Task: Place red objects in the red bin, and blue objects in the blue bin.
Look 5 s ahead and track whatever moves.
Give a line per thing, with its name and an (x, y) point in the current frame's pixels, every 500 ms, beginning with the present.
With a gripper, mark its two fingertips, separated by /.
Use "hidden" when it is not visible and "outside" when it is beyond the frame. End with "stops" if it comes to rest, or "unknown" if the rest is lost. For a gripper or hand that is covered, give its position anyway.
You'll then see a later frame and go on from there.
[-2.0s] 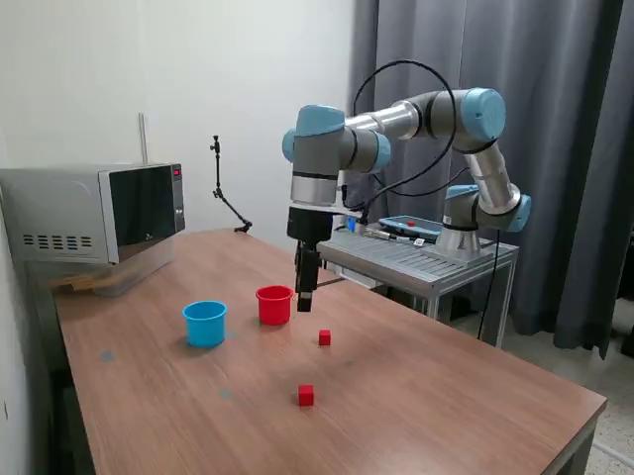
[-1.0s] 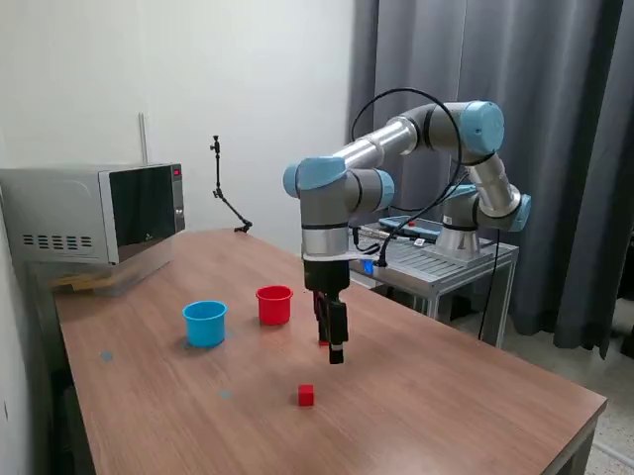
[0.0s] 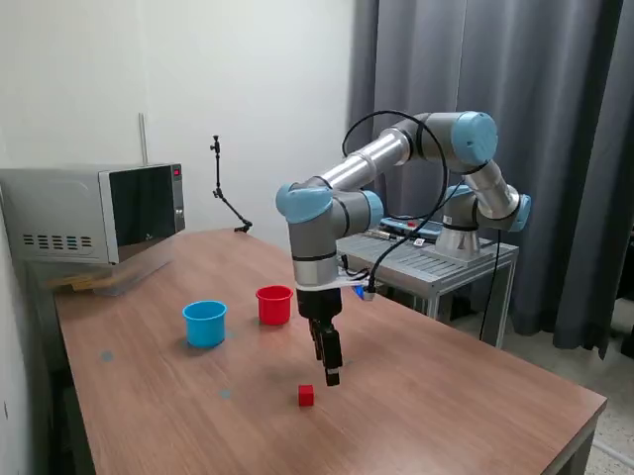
red cube: (306, 396) (306, 396) (306, 396) (306, 396) (306, 396) (306, 396) (306, 396) (304, 395) (304, 394) (308, 363) (313, 331)
gripper: (324, 361)/(334, 384) (313, 367)/(324, 391) (307, 368)/(317, 393) (303, 368)/(313, 394) (300, 370)/(310, 396) (300, 373)/(311, 401) (301, 375)/(311, 403) (305, 395)/(305, 395) (305, 395)/(305, 395) (306, 365)/(306, 365) (320, 335)/(320, 335)

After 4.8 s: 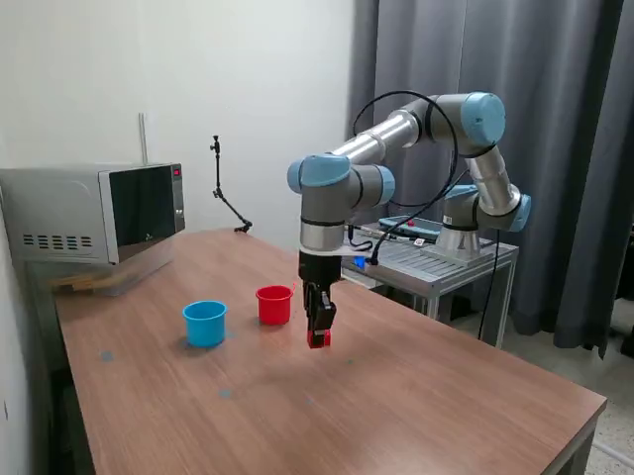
red cube: (315, 338) (310, 320) (295, 302) (290, 291) (284, 281) (279, 279) (277, 279) hidden hidden hidden hidden
gripper: (316, 341)/(316, 341) (311, 322)/(311, 322) (293, 306)/(293, 306) (292, 296)/(292, 296) (285, 285)/(285, 285) (279, 282)/(279, 282) (278, 281)/(278, 281) (281, 268)/(275, 281) (307, 279)/(303, 294) (338, 292)/(332, 309) (352, 302)/(352, 322)

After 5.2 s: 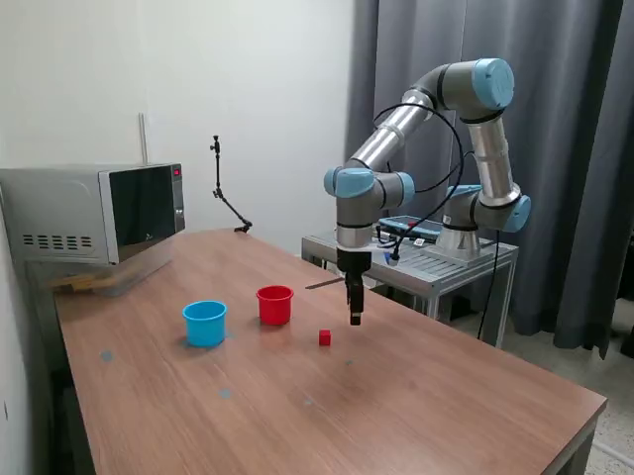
red cube: (325, 337) (325, 337) (325, 337) (325, 337) (325, 337) (325, 337) (325, 337) (326, 328) (323, 303) (301, 276) (286, 274)
gripper: (353, 306)/(356, 324) (344, 306)/(348, 323) (336, 316)/(339, 333) (333, 327)/(336, 345) (332, 329)/(334, 348) (327, 328)/(329, 346) (324, 337)/(324, 343) (324, 340)/(324, 340) (323, 304)/(323, 304) (300, 278)/(300, 278) (285, 279)/(285, 279)

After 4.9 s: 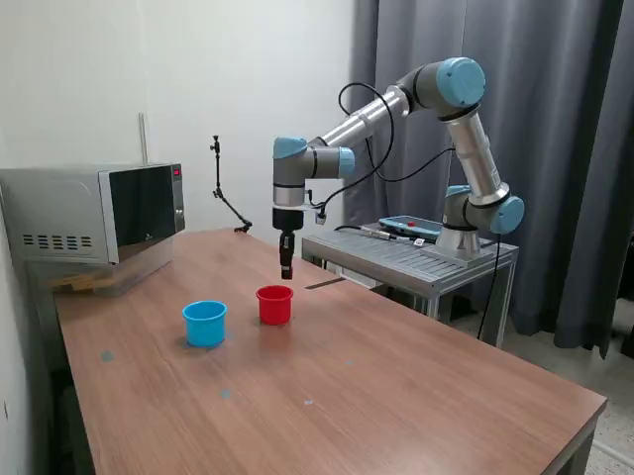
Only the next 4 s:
gripper: (286, 277)/(286, 277) (281, 287)/(281, 287) (284, 289)/(284, 289) (285, 276)/(283, 290) (291, 246)/(294, 257) (314, 199)/(332, 204) (339, 160)/(365, 161) (383, 143)/(414, 145) (408, 146)/(441, 149)

